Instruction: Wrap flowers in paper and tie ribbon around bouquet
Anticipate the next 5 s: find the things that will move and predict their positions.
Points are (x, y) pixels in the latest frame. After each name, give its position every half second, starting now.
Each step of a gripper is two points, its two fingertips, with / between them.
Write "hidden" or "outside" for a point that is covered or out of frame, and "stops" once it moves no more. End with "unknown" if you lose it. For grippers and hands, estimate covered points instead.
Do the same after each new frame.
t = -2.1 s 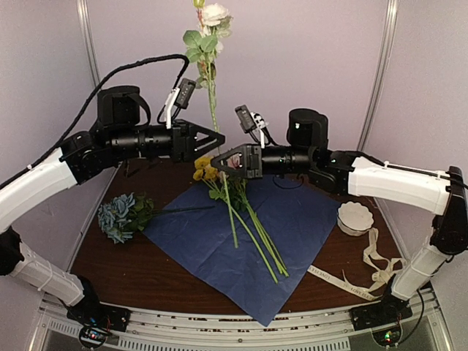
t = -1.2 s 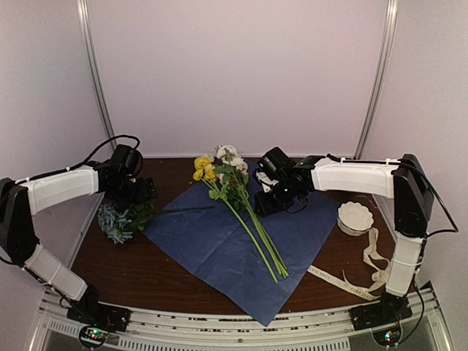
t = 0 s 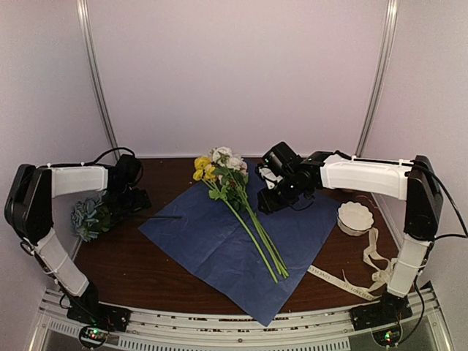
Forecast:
white rose stem: (238, 194) (238, 194) (238, 194) (238, 194) (238, 194) (238, 194) (238, 194) (238, 195) (232, 201) (230, 203) (227, 203)
blue flower bunch: (107, 218) (107, 218) (112, 209) (141, 172) (219, 90) (234, 81) (234, 147) (235, 185) (216, 207) (210, 212) (208, 210)
robot's left gripper: (122, 218)/(146, 207) (129, 218)/(150, 209) (137, 216)/(138, 215) (137, 174)/(138, 173) (213, 134)/(213, 134) (228, 129)/(229, 129) (165, 153)/(192, 147) (139, 236)/(165, 231) (147, 233)/(167, 230) (158, 225)/(163, 224) (152, 223)/(152, 223)
robot's right gripper: (260, 208)/(272, 204) (261, 209)/(273, 204) (261, 208)/(273, 203) (259, 204)/(271, 199) (224, 161)/(231, 156) (224, 148)/(225, 148) (247, 185)/(247, 185) (256, 221)/(260, 219) (255, 215)/(267, 211) (299, 219)/(314, 215) (298, 233)/(313, 229)

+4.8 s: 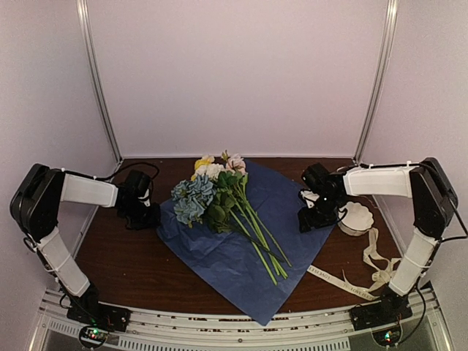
white rose stem: (230, 203) (220, 203) (220, 203) (220, 203) (220, 203) (220, 202) (219, 201) stops
blue flower bunch: (211, 211) (201, 208) stops
yellow flower stem: (223, 199) (214, 198) (214, 198) (214, 198) (214, 198) (214, 198) (213, 198) (211, 197) stops
pink rose stem: (245, 196) (236, 196) stops
blue wrapping paper: (247, 232) (238, 232) (238, 232) (237, 232) (237, 232) (237, 231) (235, 225) stops
robot's left gripper: (157, 224)/(158, 224) (143, 221)/(144, 221) (128, 202)/(148, 197) (140, 204)/(162, 207) (151, 226)/(172, 232) (157, 218)/(175, 226) (189, 246)/(198, 271) (206, 254)/(211, 279) (208, 264)/(213, 291) (213, 270)/(216, 282) (210, 271)/(210, 271)
robot's right gripper: (301, 231)/(316, 227) (285, 217)/(299, 214) (269, 235)/(280, 222) (262, 321)/(255, 300) (245, 313)/(241, 300) (242, 300)/(242, 300) (239, 274)/(239, 274) (235, 264)/(235, 264) (235, 265)/(235, 265) (237, 268)/(237, 268) (246, 244)/(250, 240)

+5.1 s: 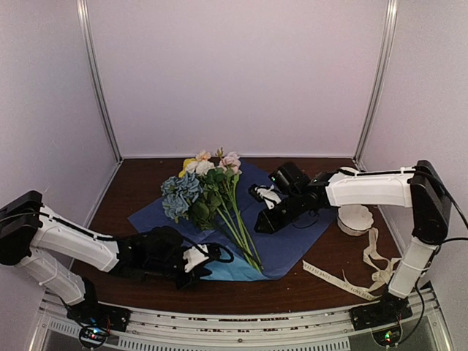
robot's left gripper: (210, 272)/(210, 273) (214, 271)/(214, 271) (213, 269)/(213, 269) (210, 265)/(210, 265) (208, 267)/(209, 268) (204, 267)/(208, 274) (195, 268)/(200, 275) (201, 274)/(201, 274) (207, 271)/(207, 271) stops
robot's right gripper: (255, 231)/(259, 229) (260, 247)/(260, 247) (247, 259)/(247, 259) (267, 265)/(274, 257) (256, 288)/(264, 274) (258, 281)/(258, 281) (264, 278)/(264, 278) (268, 271)/(268, 271) (274, 267)/(274, 266) (270, 244)/(273, 242) (245, 269)/(245, 269)

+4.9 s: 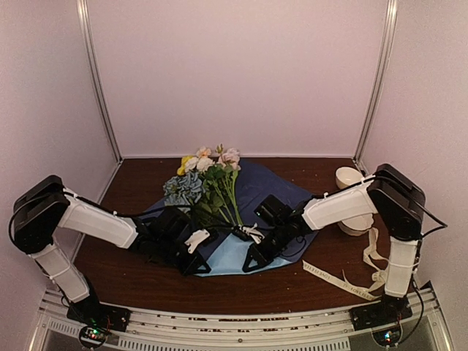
blue flower bunch: (197, 203) (198, 202) (199, 201) (199, 201) (199, 202) (199, 202) (200, 202) (200, 202) (200, 202) (201, 200) (212, 196)
blue wrapping paper: (235, 219) (235, 218) (236, 217) (236, 217) (236, 217) (236, 217) (236, 217) (236, 216) (237, 216) (241, 215) (251, 214)
robot's left gripper: (208, 271)/(208, 271) (210, 270)/(210, 270) (210, 271)/(210, 271) (210, 270)/(210, 270) (177, 243)/(189, 248) (151, 252)/(167, 244) (161, 247)/(169, 242) (160, 242)/(170, 237) (163, 238)/(163, 238) (165, 233)/(165, 233) (193, 203)/(193, 203)
robot's right gripper: (245, 269)/(245, 269) (281, 264)/(281, 264) (288, 255)/(288, 255) (242, 270)/(242, 270) (242, 270)/(242, 270) (242, 270)/(242, 270) (242, 270)/(242, 270) (242, 270)/(242, 270) (237, 268)/(237, 268) (224, 263)/(224, 263) (224, 263)/(224, 263)

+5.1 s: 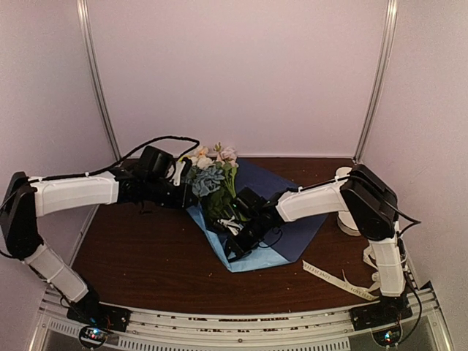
white rose stem: (218, 194) (220, 194) (222, 194) (222, 194) (221, 194) (219, 194) (222, 195) (225, 197) hidden hidden (228, 198)
blue flower bunch: (214, 195) (220, 193) (226, 192) (226, 192) (222, 192) (219, 193) (223, 195) (225, 197) (228, 196) stops
robot's left gripper: (197, 201)/(198, 201) (222, 199)/(222, 199) (222, 200)/(222, 200) (221, 201)/(221, 201) (210, 184)/(224, 192) (167, 173)/(181, 183) (163, 177)/(175, 188) (183, 185)/(186, 190) (188, 185)/(188, 185) (191, 176)/(191, 176) (190, 165)/(195, 172)
robot's right gripper: (224, 263)/(224, 263) (234, 253)/(235, 253) (222, 227)/(234, 224) (223, 237)/(232, 234) (234, 238)/(234, 238) (235, 236)/(235, 236) (238, 240)/(238, 240) (245, 243)/(245, 243) (247, 252)/(252, 250) (250, 258)/(250, 258) (249, 258)/(249, 258)

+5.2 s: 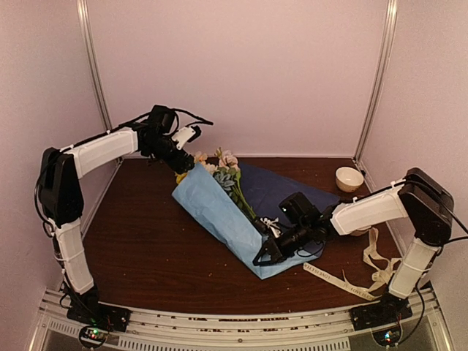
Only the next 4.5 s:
robot's left gripper: (179, 154)/(193, 168) (162, 188)/(179, 192) (175, 197)/(192, 196) (186, 198)/(192, 197) (204, 179)/(211, 182) (248, 216)/(254, 221) (248, 224)/(253, 229) stops
robot's right gripper: (254, 263)/(254, 263) (259, 261)/(259, 261) (260, 260)/(260, 260) (260, 260)/(260, 260) (262, 260)/(262, 260) (264, 260)/(264, 260) (273, 247)/(278, 247) (309, 250)/(327, 256) (307, 248)/(320, 257) (306, 249)/(314, 256)

